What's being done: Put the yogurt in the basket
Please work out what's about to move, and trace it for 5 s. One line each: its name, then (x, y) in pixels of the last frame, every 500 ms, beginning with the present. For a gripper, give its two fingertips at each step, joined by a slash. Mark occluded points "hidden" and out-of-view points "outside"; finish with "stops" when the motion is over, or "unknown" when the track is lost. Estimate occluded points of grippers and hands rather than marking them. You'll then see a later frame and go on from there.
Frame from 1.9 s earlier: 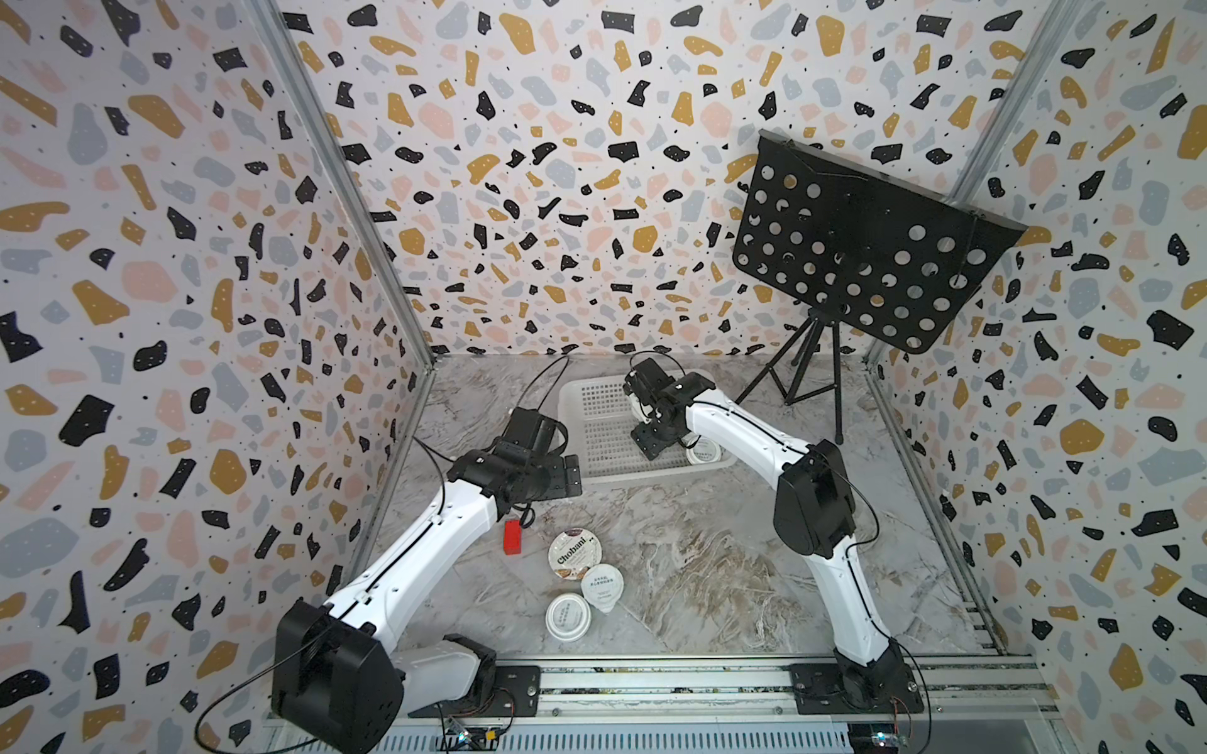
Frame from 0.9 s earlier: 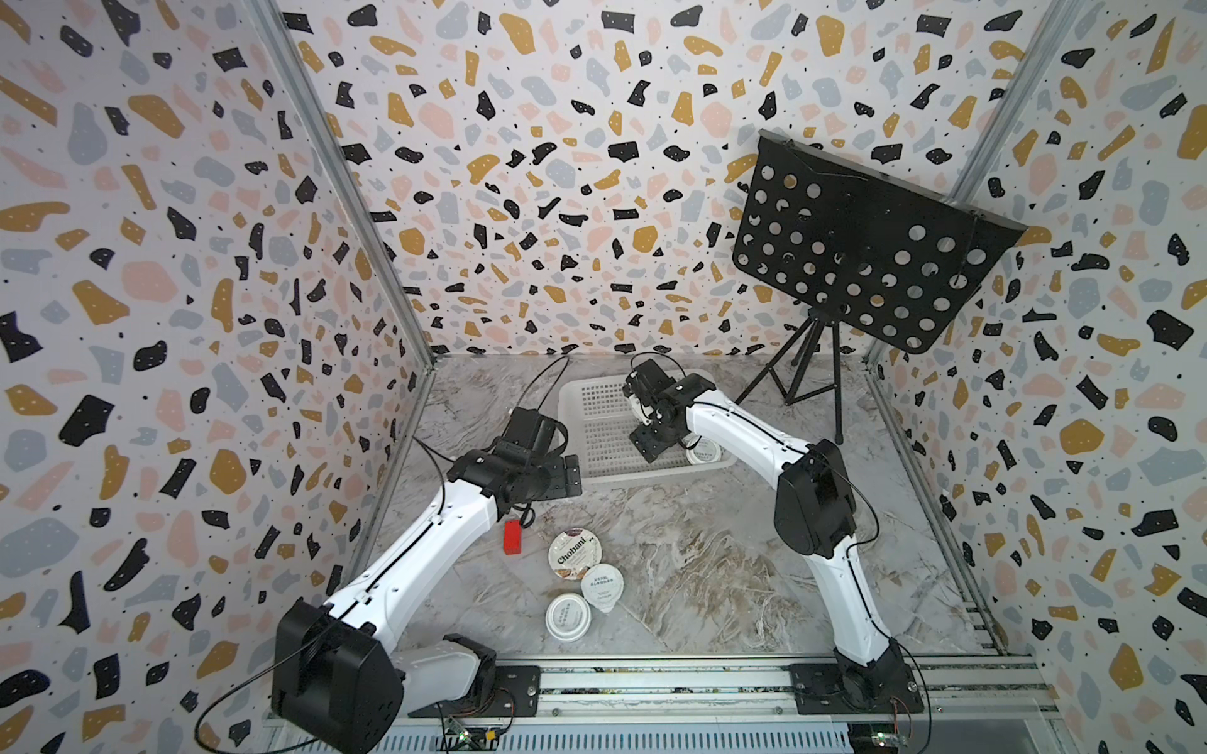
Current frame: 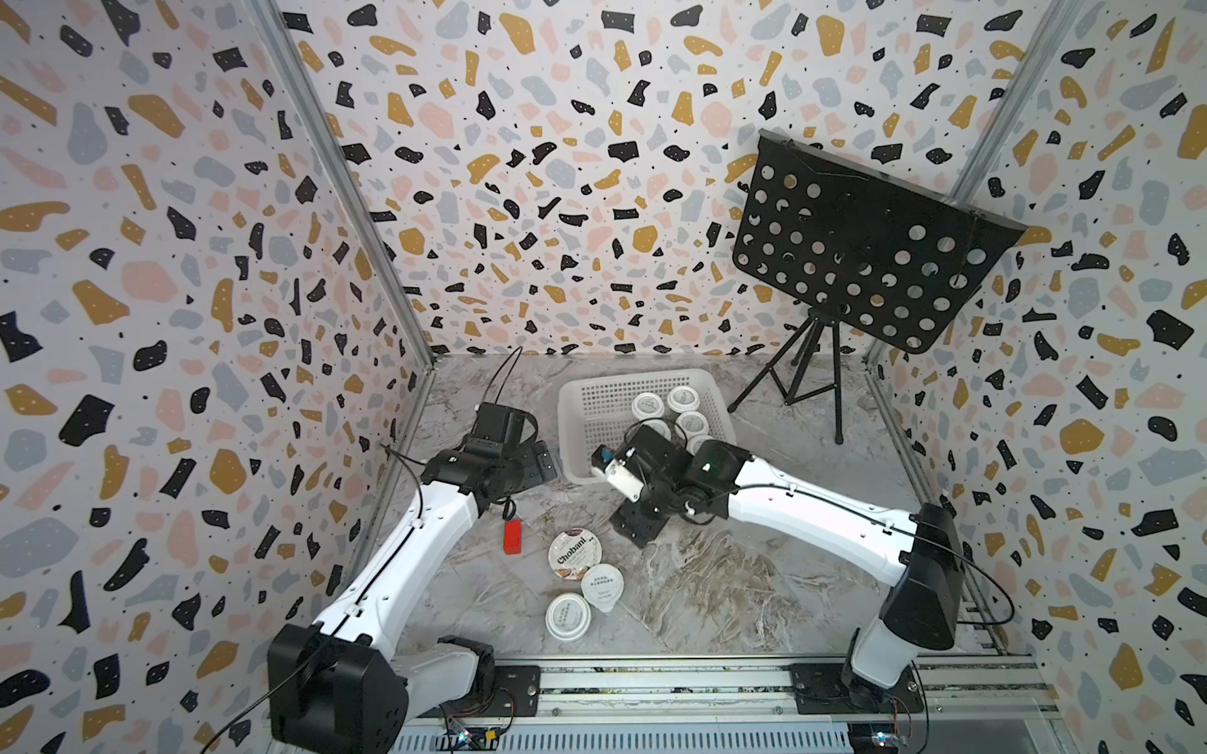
small white yogurt cup: (568, 616) (568, 616) (568, 616) (568, 616) (568, 616) (568, 615) (565, 606) (603, 532) hidden (668, 449) (669, 451)
left gripper: (556, 475)/(545, 445) (545, 473)/(532, 443) (543, 473)/(530, 443) (541, 471)/(528, 443) (540, 471)/(527, 443) (537, 471)/(524, 441) (533, 470)/(519, 440) (533, 469)/(518, 439) (553, 472)/(541, 442) stops
right gripper: (639, 545)/(613, 520) (596, 643)/(575, 607) (584, 647)/(569, 596) (579, 646)/(566, 594) (573, 644)/(564, 594) (573, 640)/(564, 595) (572, 631)/(563, 587) (616, 565)/(595, 529) (662, 477)/(642, 446) (662, 463)/(645, 433) (661, 465)/(644, 436)

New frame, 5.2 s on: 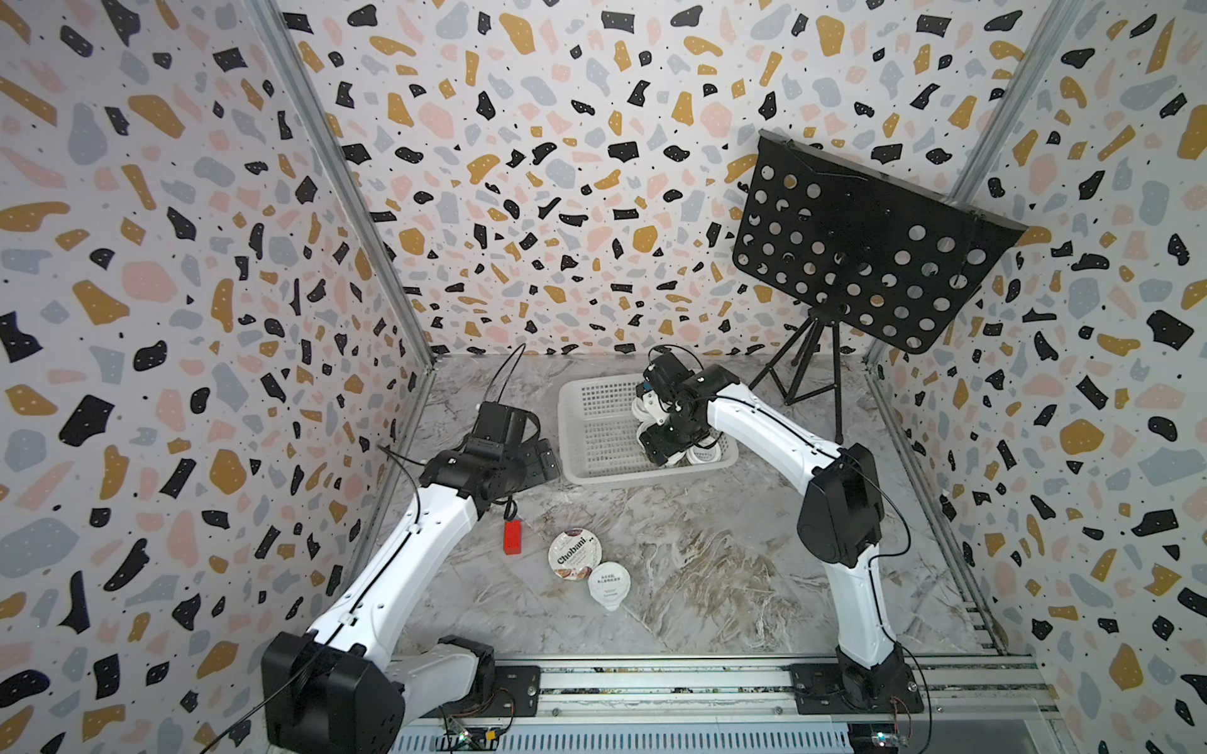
left gripper: (560, 473)/(549, 443) (560, 473)/(549, 443) (560, 473)/(549, 443) (560, 473)/(549, 443) (560, 473)/(549, 443) (560, 473)/(549, 443) (560, 473)/(549, 443) (562, 476)/(550, 445) (563, 510)/(554, 478) (567, 525)/(557, 494) (571, 530)/(559, 500)
right gripper: (662, 466)/(645, 437) (660, 467)/(643, 439) (658, 469)/(641, 441) (658, 470)/(640, 441) (658, 471)/(639, 441) (659, 470)/(641, 440) (662, 467)/(644, 437) (669, 457)/(650, 427) (654, 507)/(634, 489) (634, 532)/(615, 522) (617, 539)/(601, 530)

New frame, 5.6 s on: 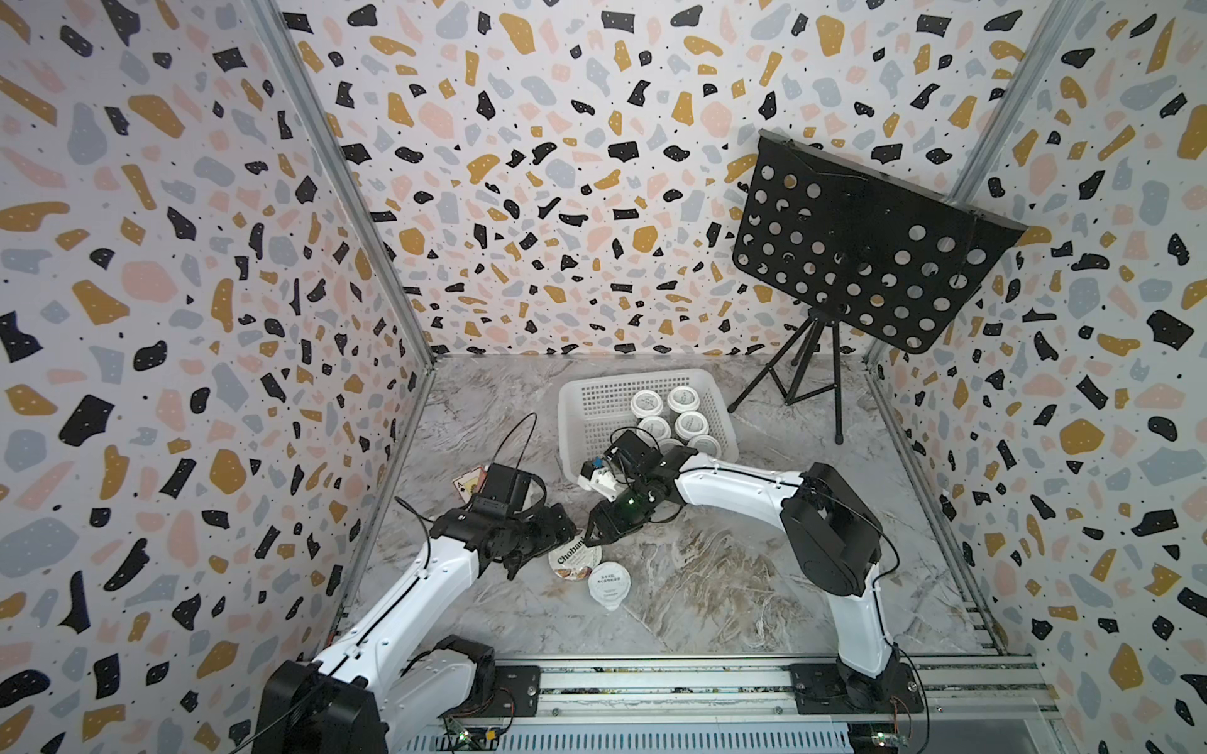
left gripper: (575, 535)/(560, 507) (574, 535)/(559, 507) (567, 527)/(552, 499) (558, 515)/(544, 487) stops

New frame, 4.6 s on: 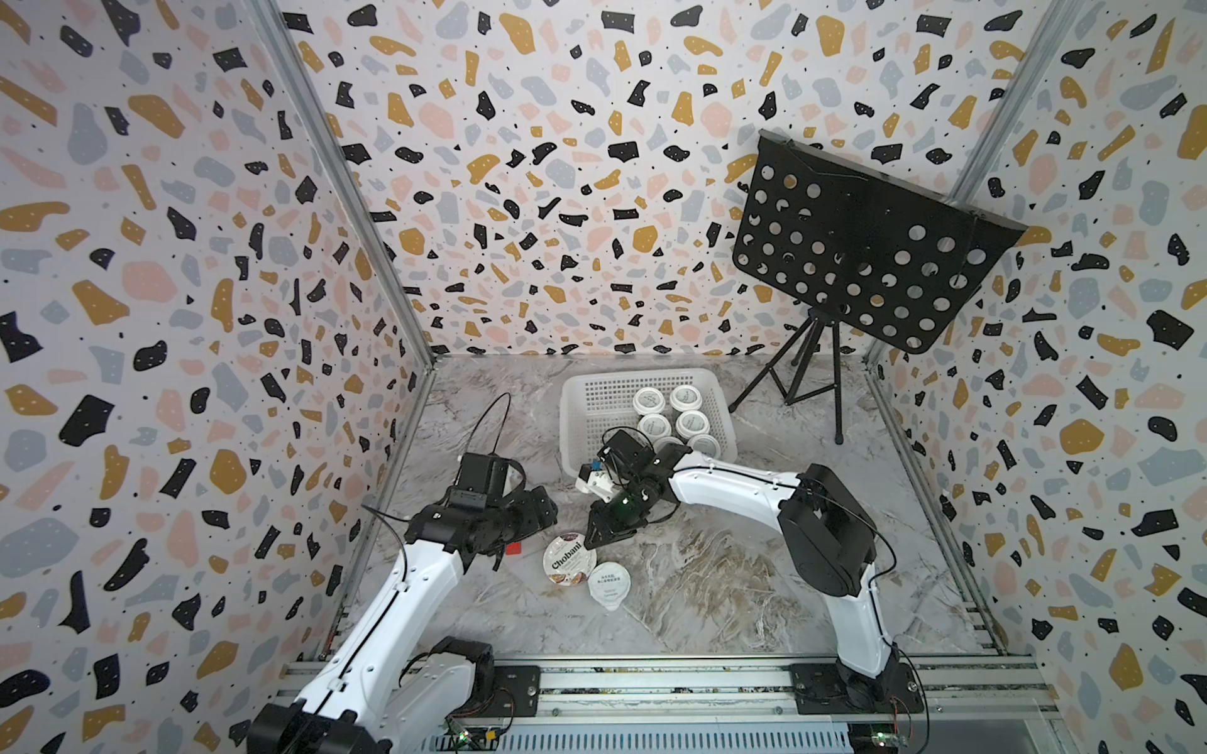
Chobani yogurt cup: (568, 560) (570, 558) (566, 557) (543, 560) (543, 560) (550, 561) (554, 560) (553, 560) (553, 562) (558, 557) (570, 527)
left gripper: (556, 516)/(543, 488) (556, 516)/(543, 488) (556, 516)/(543, 488) (554, 518)/(539, 489) (547, 525)/(528, 496) (562, 537)/(541, 512) (564, 535)/(541, 512) (564, 535)/(541, 513) (563, 535)/(541, 513) (544, 516)/(524, 490) (536, 498)/(518, 470)
right gripper: (592, 549)/(585, 545) (595, 557)/(587, 552) (597, 563)/(588, 557) (595, 557)/(582, 551) (589, 547)/(572, 539) (583, 548)/(567, 542) (585, 553)/(570, 548) (582, 556)/(570, 551) (580, 558)/(571, 552) (585, 551)/(577, 547) (596, 522)/(588, 518)

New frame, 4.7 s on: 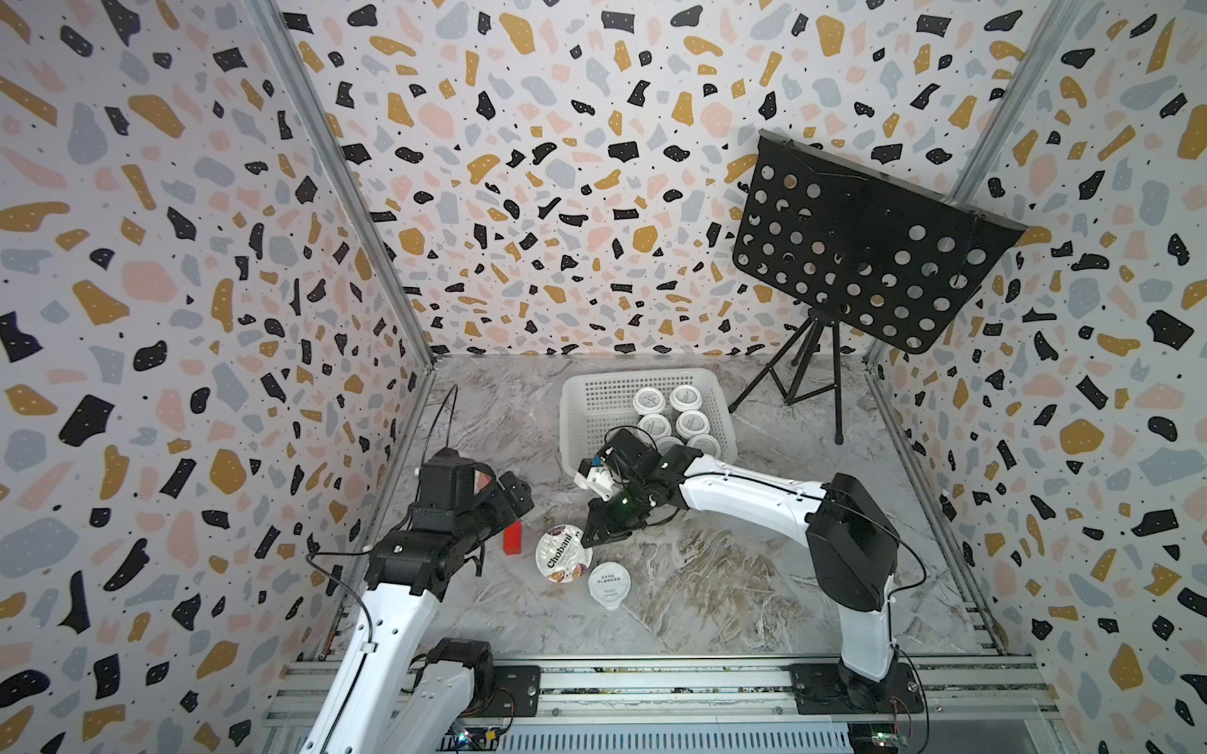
Chobani yogurt cup: (562, 552) (575, 510) (588, 467) (602, 424) stops
left gripper: (532, 503)/(513, 475) (539, 495)/(521, 467) (546, 487)/(529, 459) (553, 479)/(537, 451) (553, 479)/(537, 451) (553, 479)/(537, 451) (553, 479)/(537, 451) (548, 483)/(532, 453) (543, 487)/(527, 455) (534, 490)/(519, 458) (530, 490)/(515, 458)
right gripper: (588, 547)/(581, 543) (601, 506)/(593, 501) (614, 465)/(606, 460) (626, 424)/(619, 418) (626, 425)/(616, 418) (625, 427)/(614, 418) (624, 428)/(611, 418) (640, 503)/(616, 484) (646, 579)/(614, 553) (624, 626)/(590, 601) (616, 625)/(582, 599)

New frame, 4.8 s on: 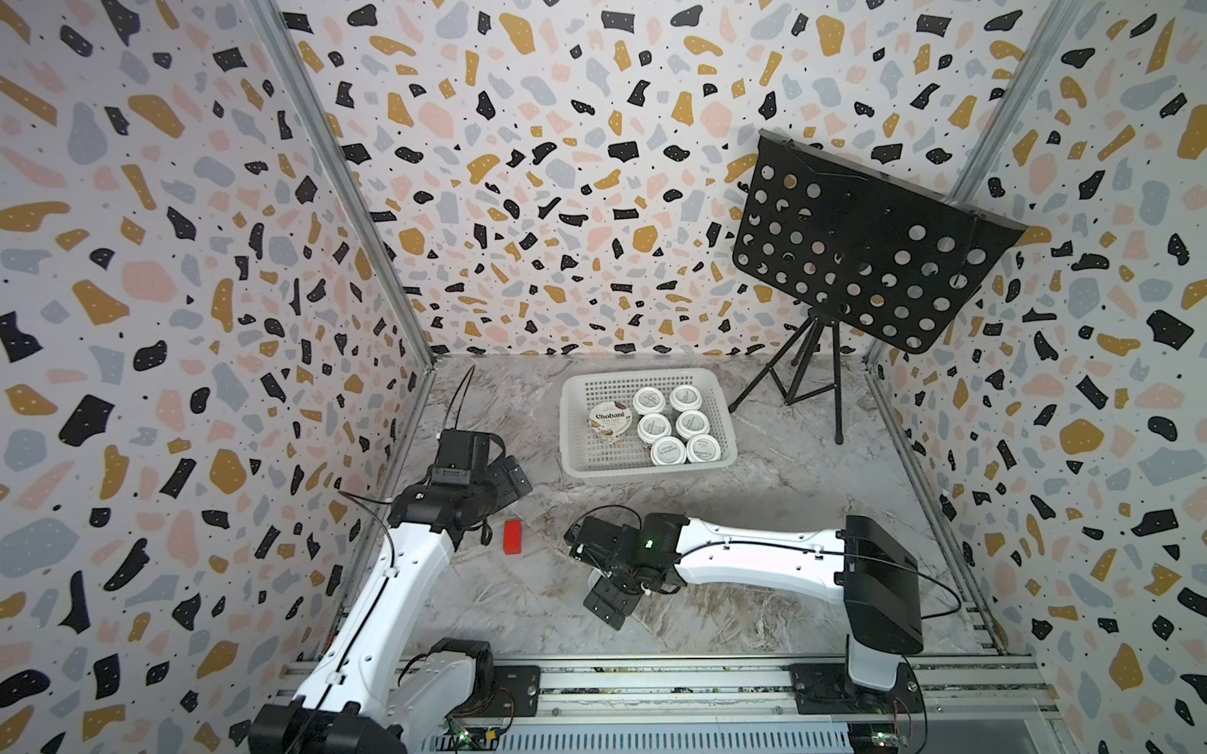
right gripper: (619, 626)/(585, 599) (611, 624)/(579, 599) (613, 618)/(583, 596) (615, 615)/(585, 594) (619, 505)/(591, 479) (615, 470)/(590, 443) (611, 475)/(588, 449) (610, 477)/(586, 451) (608, 480)/(583, 454) (612, 476)/(585, 448) (686, 484)/(667, 454)

